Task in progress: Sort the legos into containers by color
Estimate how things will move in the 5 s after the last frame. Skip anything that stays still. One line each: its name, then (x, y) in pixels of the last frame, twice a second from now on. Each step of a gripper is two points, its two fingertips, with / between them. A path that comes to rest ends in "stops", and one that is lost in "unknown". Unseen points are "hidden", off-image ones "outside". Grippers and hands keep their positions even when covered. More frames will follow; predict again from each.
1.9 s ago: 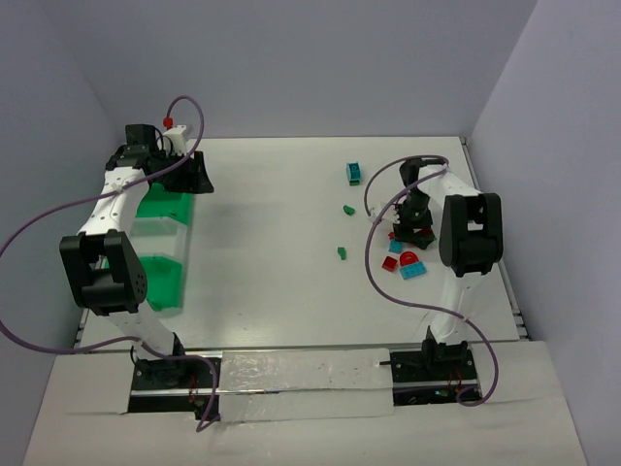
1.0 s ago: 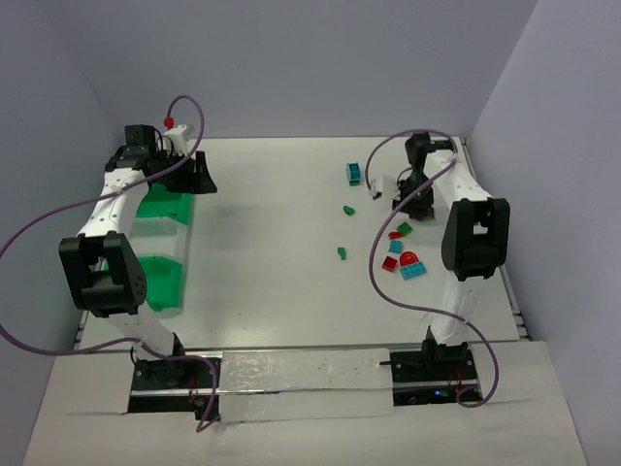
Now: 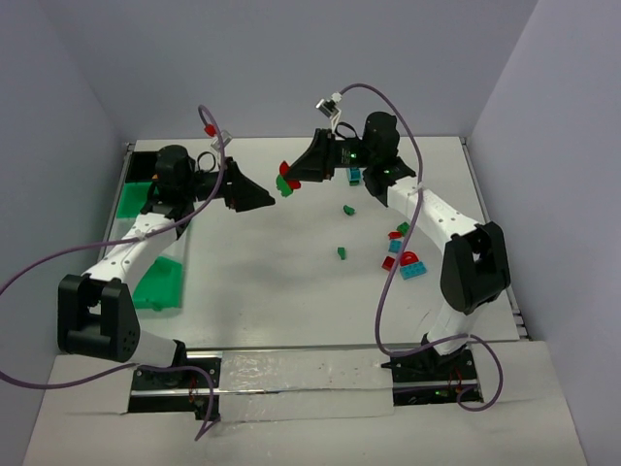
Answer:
red rounded lego piece: (290, 176) (285, 177) (282, 183) (285, 180) (295, 182) (298, 193) (294, 204) (284, 215) (272, 229) (269, 237) (269, 237)
green rectangular lego piece: (284, 185) (279, 186) (277, 194) (241, 215) (155, 246) (137, 268) (139, 281) (140, 287) stops
robot's left gripper: (269, 193)/(274, 199) (275, 189)/(276, 196) (278, 189)/(279, 192) (244, 210)/(247, 213) (149, 245)/(159, 248) (133, 263)/(145, 265) (126, 241)/(154, 249) (220, 200)/(232, 214) (236, 199)/(238, 233) (257, 214)/(253, 248) (267, 227)/(263, 254)
robot's right gripper: (284, 175)/(284, 173) (278, 177)/(278, 175) (274, 183)/(274, 182) (282, 171)/(282, 170) (287, 184)/(290, 182) (292, 196)/(295, 193) (294, 204)/(299, 200) (275, 216)/(276, 213) (265, 231)/(263, 235) (263, 238)/(261, 241) (263, 238)/(261, 241)

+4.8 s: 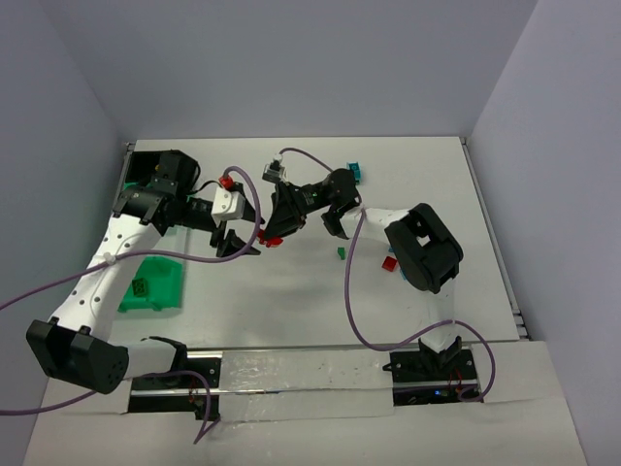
red rounded lego piece: (269, 237) (268, 238) (266, 239) (211, 221) (158, 202) (139, 191) (137, 186) (140, 185) (146, 181) stops
robot's left gripper: (265, 223)/(261, 252) (267, 228)/(265, 247) (269, 237)/(267, 247) (225, 227)/(228, 233) (152, 206)/(159, 207) (130, 195)/(139, 196) (136, 197)/(144, 198) (134, 188)/(142, 190) (139, 184)/(147, 185) (143, 185)/(150, 187) (143, 190)/(150, 192)
robot's right gripper: (263, 237)/(261, 241) (262, 239)/(260, 243) (262, 241)/(261, 245) (286, 199)/(283, 210) (321, 191)/(339, 187) (372, 196)/(402, 181) (393, 205)/(424, 194) (391, 209)/(422, 197) (396, 217)/(424, 204) (398, 214)/(424, 201) (397, 210)/(422, 198)

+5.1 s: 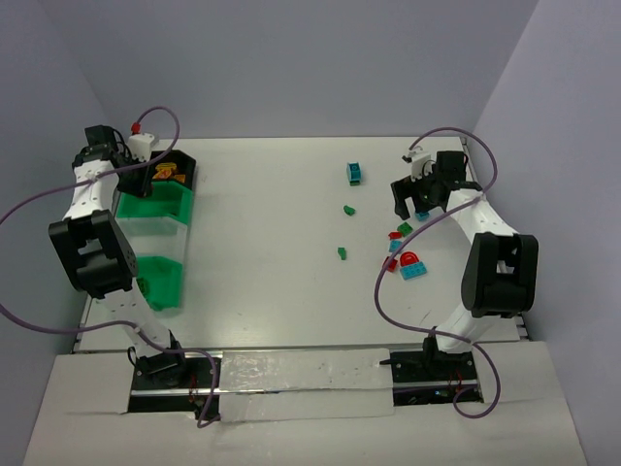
red rounded lego piece: (146, 185) (157, 202) (154, 205) (153, 206) (153, 206) (153, 206) (153, 206) (153, 206) (153, 206) hidden (153, 206)
red arch lego piece: (408, 258) (408, 258) (408, 258) (408, 258) (408, 258) (408, 258) (408, 258) (408, 252) (406, 238) (377, 185) (350, 159)
robot's left gripper: (144, 192)/(151, 194) (137, 193)/(158, 199) (137, 187)/(165, 194) (165, 156)/(192, 167) (171, 170)/(198, 180) (170, 172)/(198, 184) (169, 174)/(198, 186) (170, 175)/(199, 186) (173, 175)/(202, 185) (215, 160)/(240, 168) (300, 151)/(320, 165)
robot's right gripper: (396, 211)/(421, 199) (396, 211)/(421, 199) (395, 206)/(420, 196) (372, 188)/(396, 180) (390, 228)/(404, 221) (398, 256)/(419, 245) (399, 262)/(421, 252) (401, 264)/(418, 257) (397, 250)/(412, 244) (369, 177)/(382, 178) (341, 155)/(347, 165)

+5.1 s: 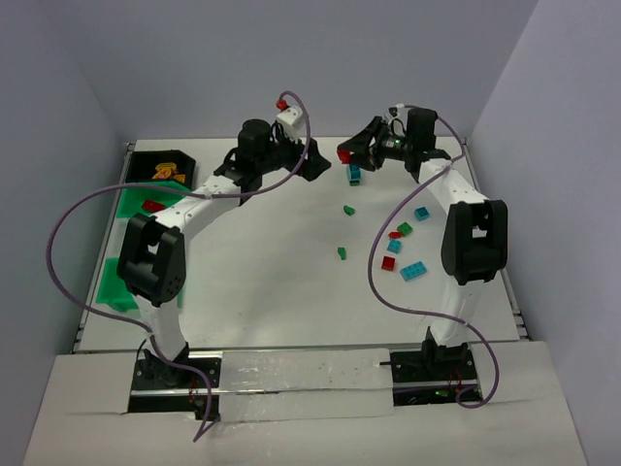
red arch lego piece: (344, 155) (340, 152) (330, 149) (221, 149) (140, 196) (142, 199) (151, 200) stops
robot's left gripper: (309, 149)/(330, 163) (325, 142)/(347, 154) (334, 147)/(339, 149) (224, 153)/(231, 155) (147, 200)/(154, 199) (144, 202)/(152, 201) (136, 198)/(158, 196) (152, 165)/(174, 165) (164, 166)/(185, 168) stops
robot's right gripper: (337, 148)/(342, 159) (330, 144)/(333, 156) (329, 139)/(332, 156) (353, 149)/(370, 162) (371, 199)/(394, 196) (380, 235)/(400, 227) (383, 247)/(402, 237) (382, 259)/(396, 249) (383, 268)/(395, 253) (386, 270)/(392, 255) (386, 267)/(389, 259)

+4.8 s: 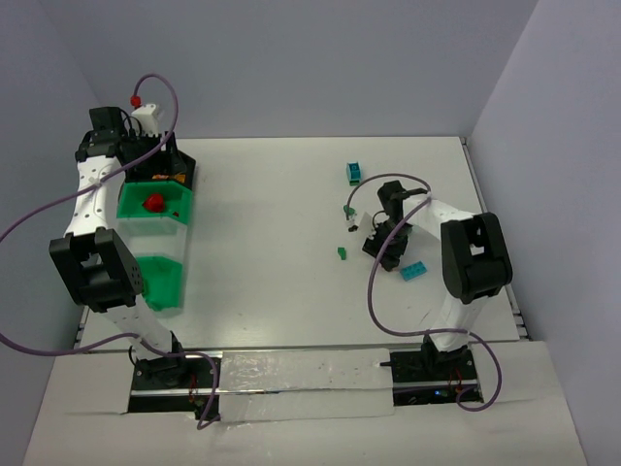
red square lego brick: (388, 263) (375, 245) (344, 211) (312, 176) (294, 172) (278, 173) (240, 170) hidden hidden hidden (141, 210)
robot's left gripper: (166, 166)/(186, 168) (179, 161)/(197, 162) (257, 174)/(272, 197) (294, 170)/(306, 197) (304, 164)/(314, 189) (306, 168)/(311, 180) (246, 166)/(254, 176) (144, 175)/(156, 175) (128, 192)/(140, 192) (124, 200)/(145, 200) (128, 203)/(150, 202)
robot's right gripper: (386, 270)/(391, 257) (370, 246)/(374, 238) (313, 174)/(317, 173) (302, 170)/(303, 173) (300, 173)/(301, 176) (299, 175)/(300, 178) (339, 153)/(345, 159) (368, 202)/(389, 195) (382, 214)/(403, 206) (394, 225)/(406, 219) (390, 234)/(399, 226)

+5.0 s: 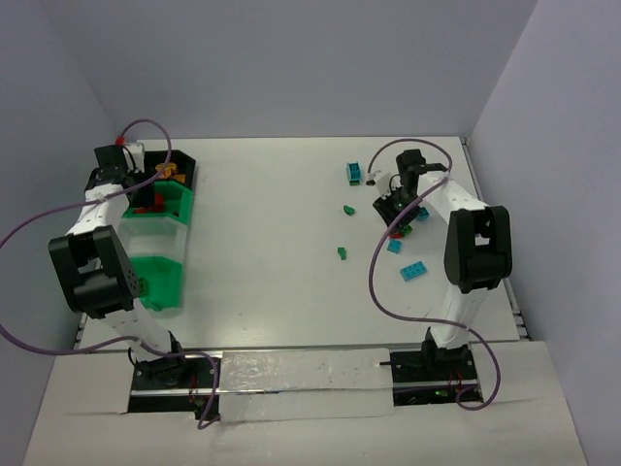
small red lego piece: (395, 235) hidden hidden hidden hidden (342, 171) (329, 150) (324, 150) hidden hidden hidden
robot's left gripper: (128, 202)/(150, 202) (129, 202)/(152, 200) (127, 196)/(151, 195) (130, 193)/(153, 191) (159, 162)/(181, 164) (252, 164)/(269, 171) (295, 158)/(309, 161) (311, 155)/(324, 159) (314, 147)/(326, 151) stops
robot's right gripper: (391, 234)/(399, 226) (385, 235)/(393, 223) (389, 242)/(395, 230) (392, 240)/(394, 236) (362, 210)/(365, 208) (339, 161)/(342, 164) (325, 146)/(327, 151) (322, 145)/(323, 150) (317, 142)/(318, 147) stops

